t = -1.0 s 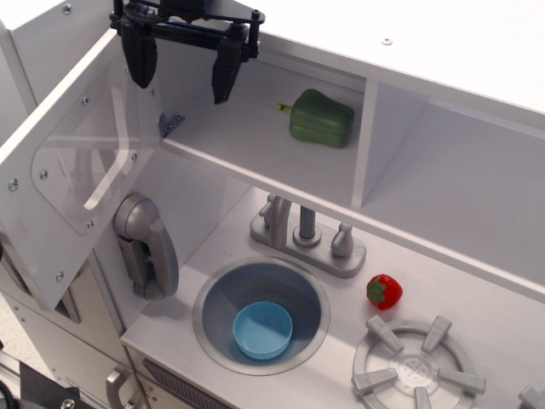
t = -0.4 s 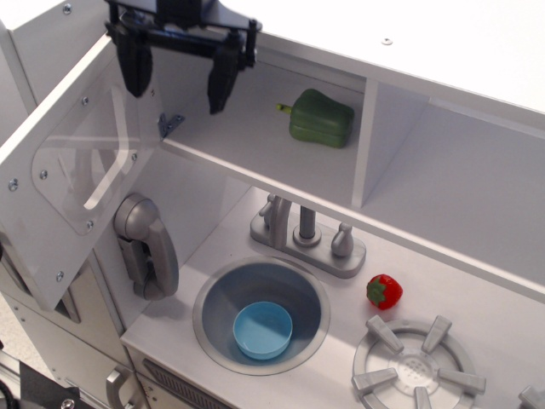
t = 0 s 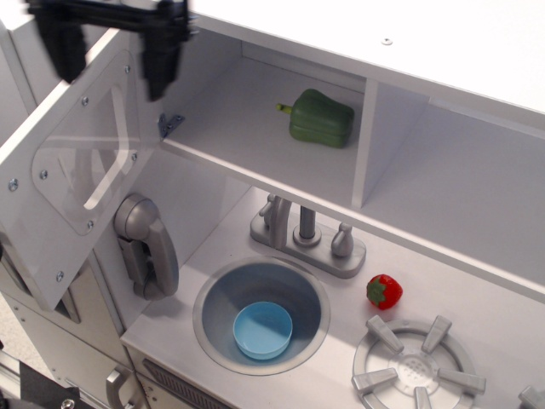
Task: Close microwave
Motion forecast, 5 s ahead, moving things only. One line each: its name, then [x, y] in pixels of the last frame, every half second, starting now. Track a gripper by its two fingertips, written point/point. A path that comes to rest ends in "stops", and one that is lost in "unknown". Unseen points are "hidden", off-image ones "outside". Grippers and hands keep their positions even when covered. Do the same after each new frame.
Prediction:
white microwave door: [78, 158] [78, 158] [78, 158] [121, 166] [186, 164] [212, 152] [222, 148] [232, 144] [243, 139] [249, 130] [255, 120]
black robot gripper: [71, 82]/[154, 100] [12, 102]/[75, 122] [17, 126]/[90, 142] [83, 144]/[162, 153] [170, 156]/[252, 159] [178, 172]/[266, 176] [156, 183]/[244, 189] [158, 184]/[237, 190] [161, 185]/[229, 191] [167, 183]/[234, 191] [172, 182]/[238, 190]

